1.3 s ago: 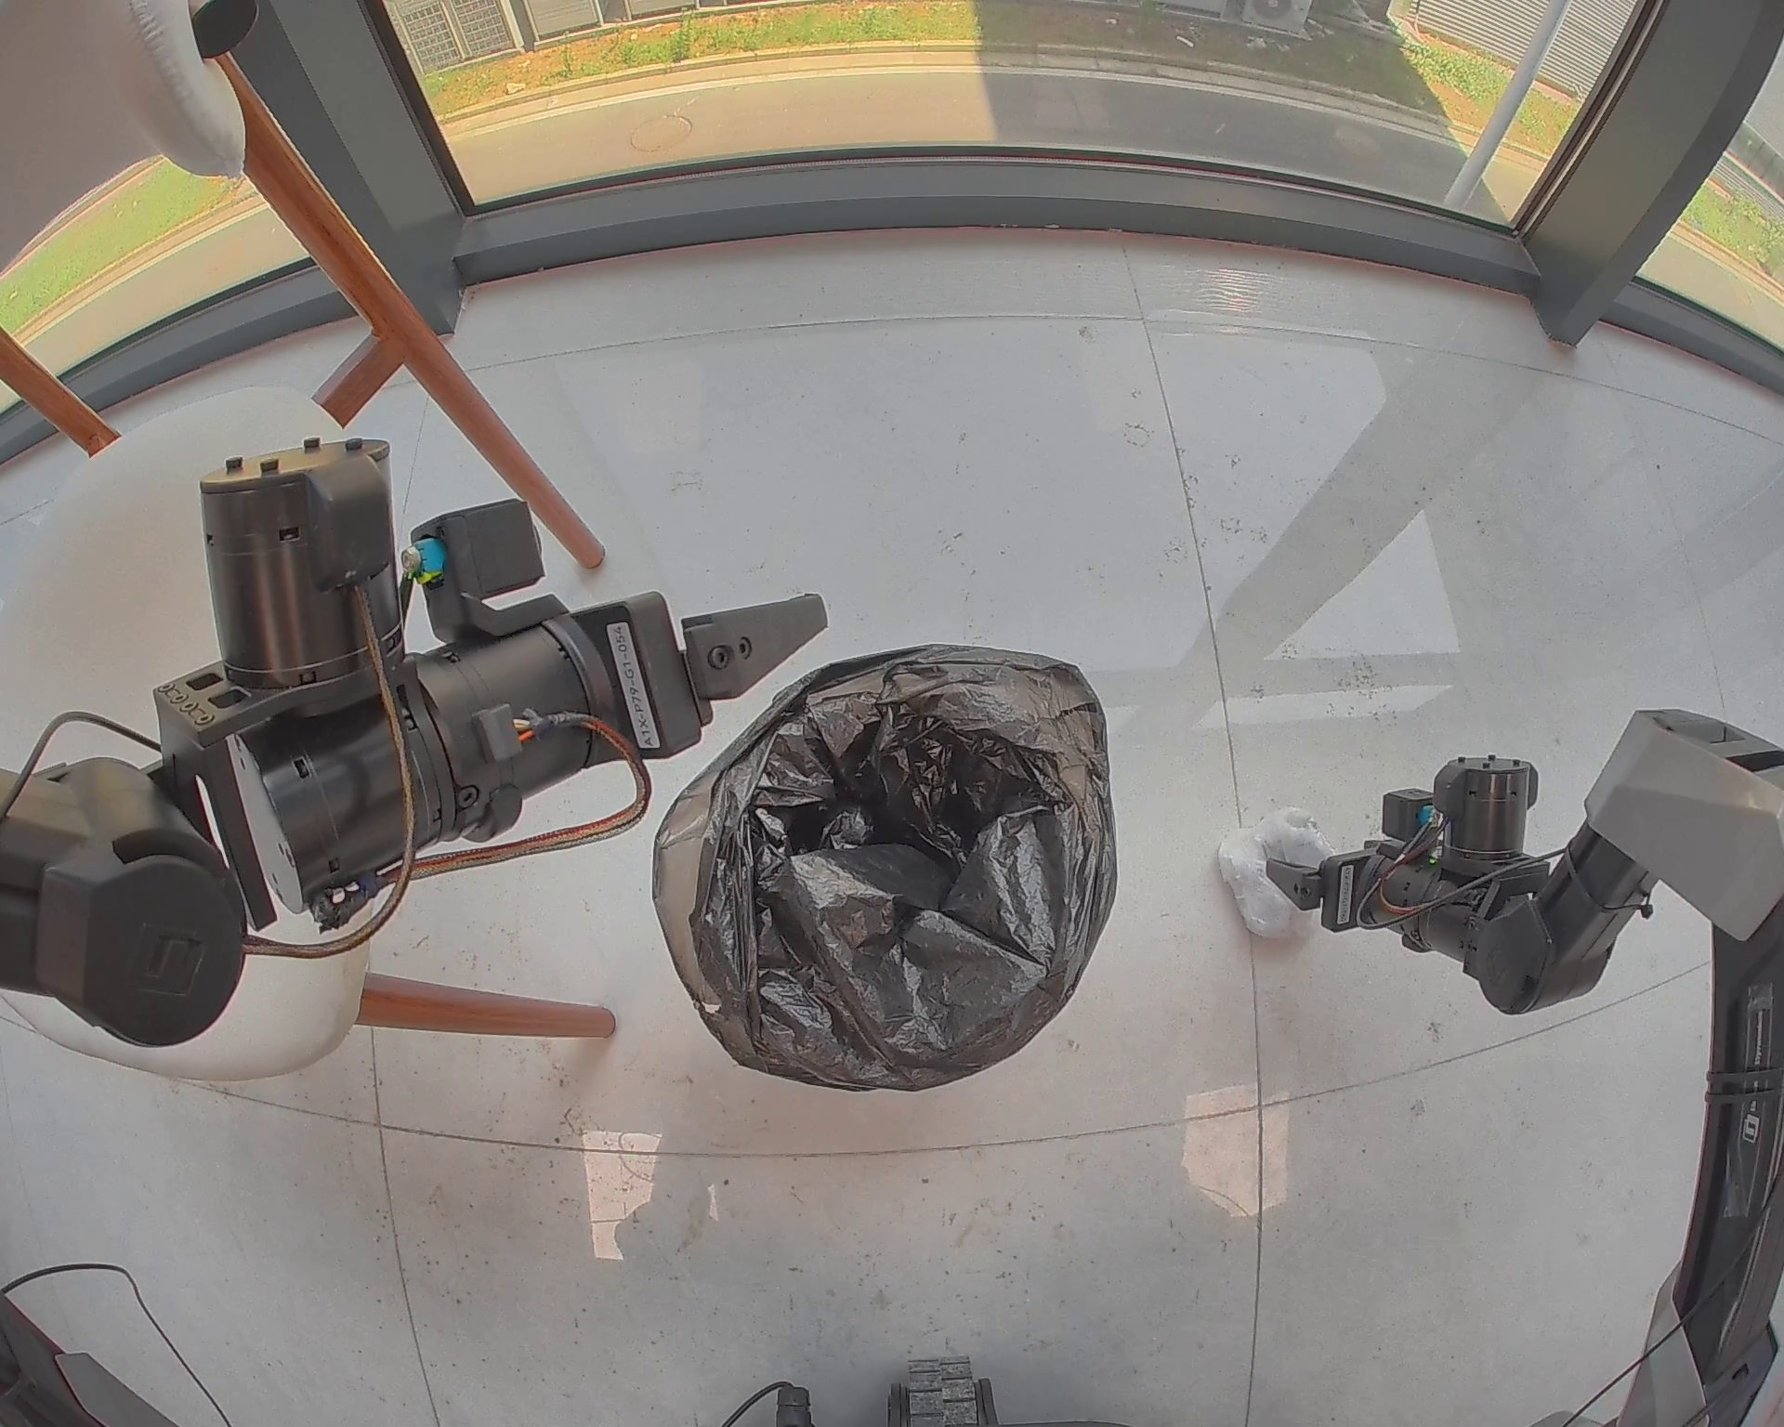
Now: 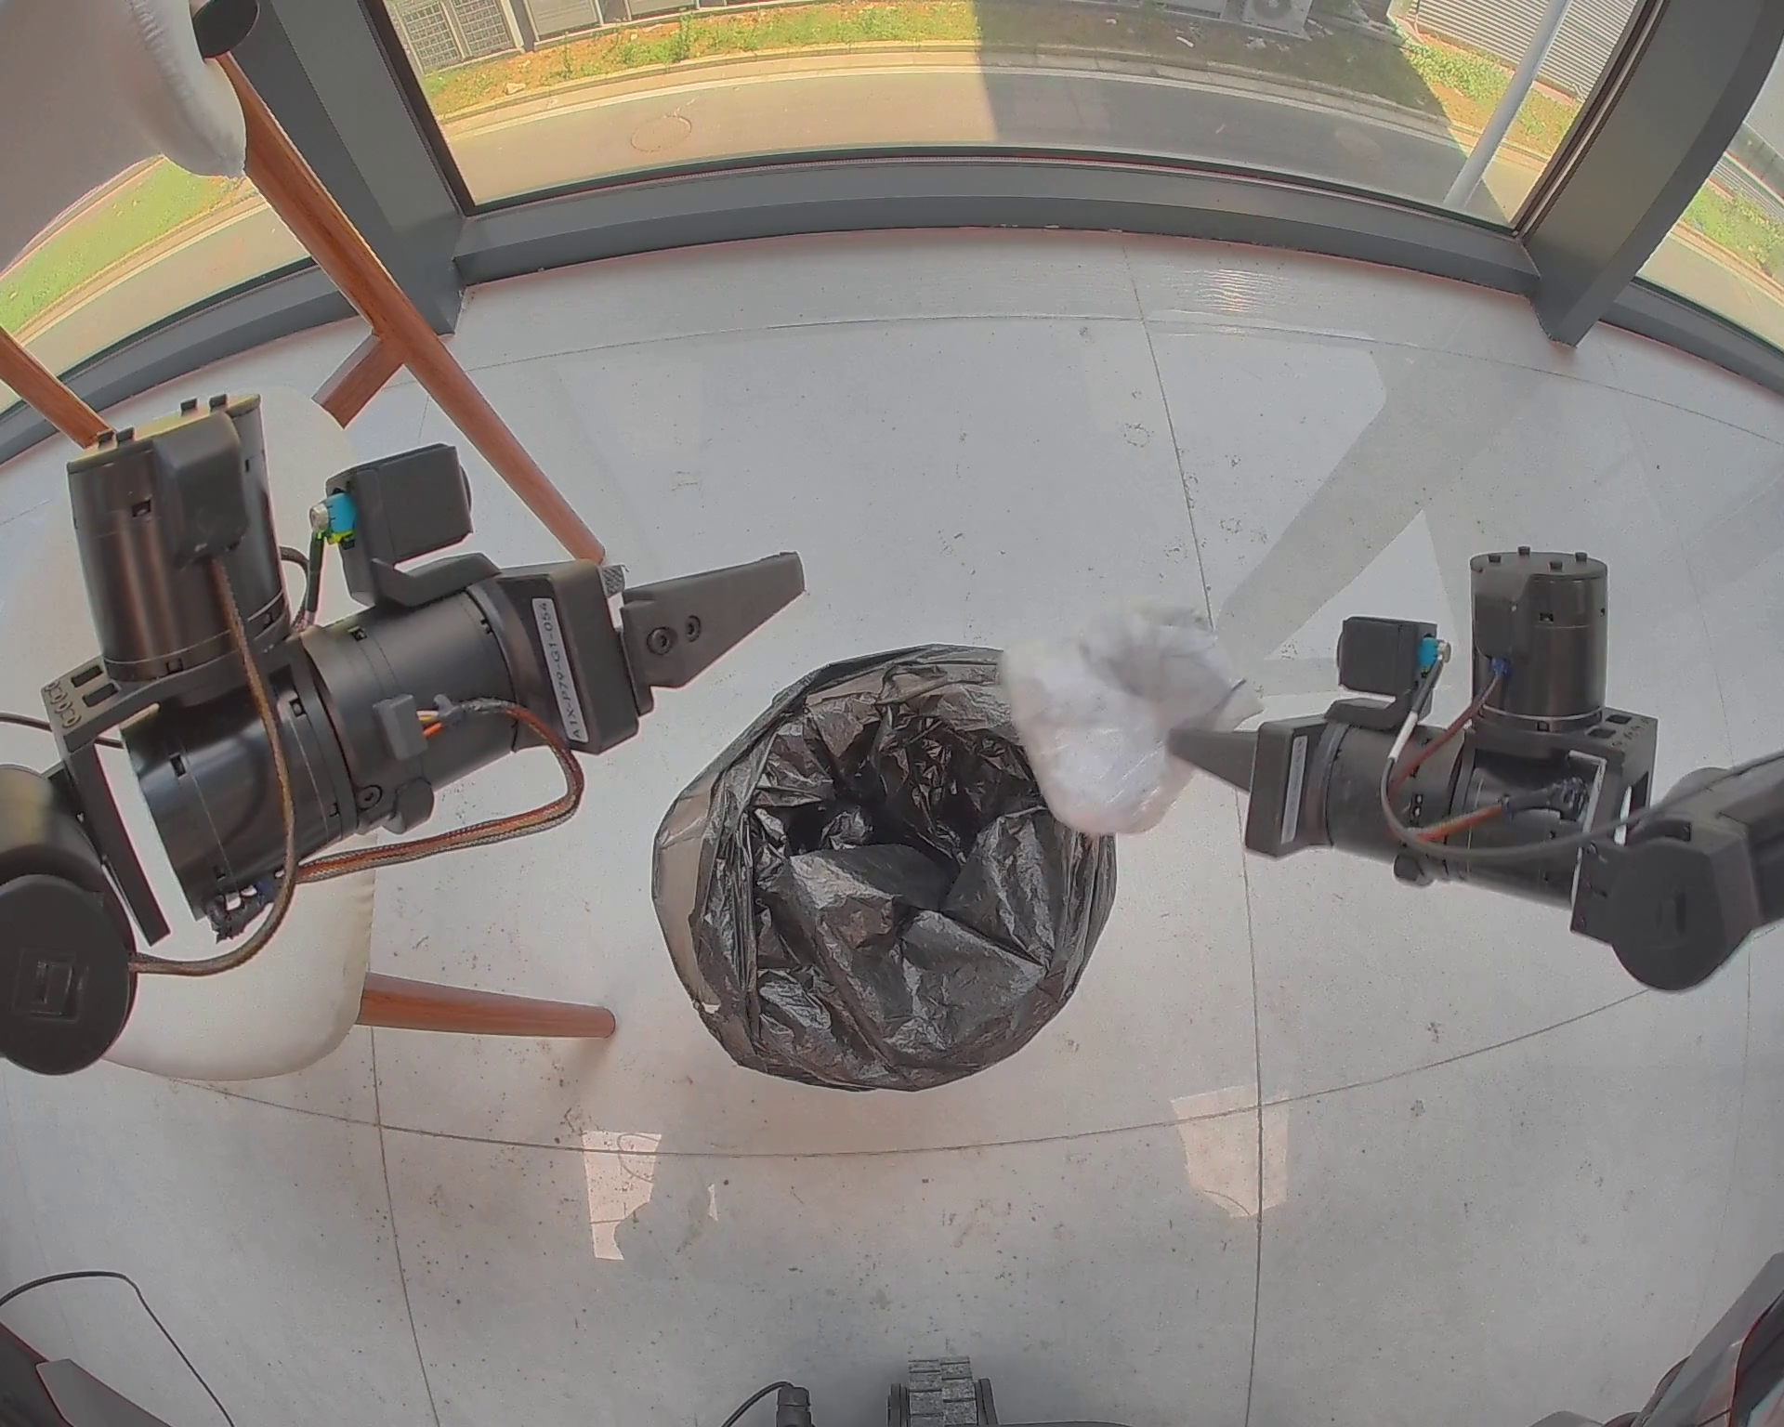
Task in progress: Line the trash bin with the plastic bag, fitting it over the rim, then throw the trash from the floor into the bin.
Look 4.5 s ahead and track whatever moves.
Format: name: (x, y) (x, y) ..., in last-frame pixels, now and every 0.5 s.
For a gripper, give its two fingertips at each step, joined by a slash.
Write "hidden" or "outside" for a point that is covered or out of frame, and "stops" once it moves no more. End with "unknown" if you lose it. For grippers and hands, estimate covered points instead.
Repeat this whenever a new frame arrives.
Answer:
crumpled white tissue: (1121, 719) (926, 811) (919, 829) (913, 847) stops
robot's left gripper: (612, 579)/(783, 566) (552, 483)/(726, 457) (387, 424)/(540, 365) (142, 654)/(246, 619) (85, 1042)/(183, 1075) (146, 1208)/(277, 1312) (123, 1212)/(251, 1289) (84, 1207)/(213, 1257) (94, 1205)/(223, 1274) (91, 1205)/(219, 1271)
robot's right gripper: (1173, 753)/(1180, 752) (974, 820)/(1059, 794) (1166, 762)/(1286, 750) (1584, 878)/(1669, 864) (1671, 1131)/(1762, 1072) (1672, 1201)/(1770, 1130) stops

